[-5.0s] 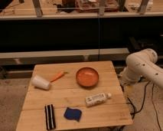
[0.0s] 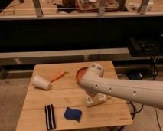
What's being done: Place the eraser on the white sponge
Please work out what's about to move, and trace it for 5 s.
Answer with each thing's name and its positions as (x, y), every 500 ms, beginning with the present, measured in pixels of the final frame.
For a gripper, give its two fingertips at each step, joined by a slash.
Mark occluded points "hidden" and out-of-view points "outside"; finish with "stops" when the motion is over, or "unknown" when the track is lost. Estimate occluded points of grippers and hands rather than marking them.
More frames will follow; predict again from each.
robot's right gripper: (95, 101)/(84, 85) (90, 103)/(79, 87) (88, 104)/(75, 89) (85, 105)/(71, 91) (82, 105)/(68, 92) (77, 105)/(62, 93) (74, 104)/(58, 94) (69, 104)/(53, 95) (66, 103)/(50, 96) (64, 103)/(47, 97) (62, 104)/(45, 99)

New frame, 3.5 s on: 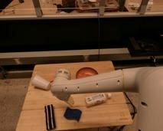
robot's right gripper: (69, 104)/(53, 95) (66, 103)/(50, 96) (64, 103)/(47, 97) (62, 104)/(45, 99) (61, 104)/(43, 100) (61, 105)/(42, 102) (60, 105)/(42, 103) (61, 105)/(43, 103) (62, 105)/(43, 103) stops

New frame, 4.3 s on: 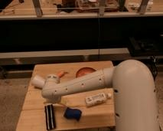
black eraser with white stripes: (50, 117) (50, 117) (50, 117) (50, 117) (50, 117) (50, 117) (50, 117) (51, 117) (52, 116) (54, 115) (57, 113)
robot's right gripper: (62, 104)/(44, 103) (62, 104)/(44, 103) (59, 104)/(40, 105) (56, 104)/(37, 110) (54, 105)/(35, 114) (54, 106)/(36, 114) (55, 106)/(37, 114) (56, 106)/(37, 114) (51, 108)/(43, 112) (48, 109)/(46, 110) (51, 106)/(50, 107)

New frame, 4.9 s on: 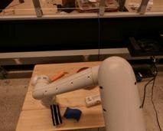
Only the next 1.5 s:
black eraser with white stripes: (56, 114) (60, 111) (64, 108) (67, 106)
robot's right gripper: (51, 106)/(49, 107) (53, 104)/(52, 104) (58, 100)/(57, 101) (63, 97)/(62, 97)

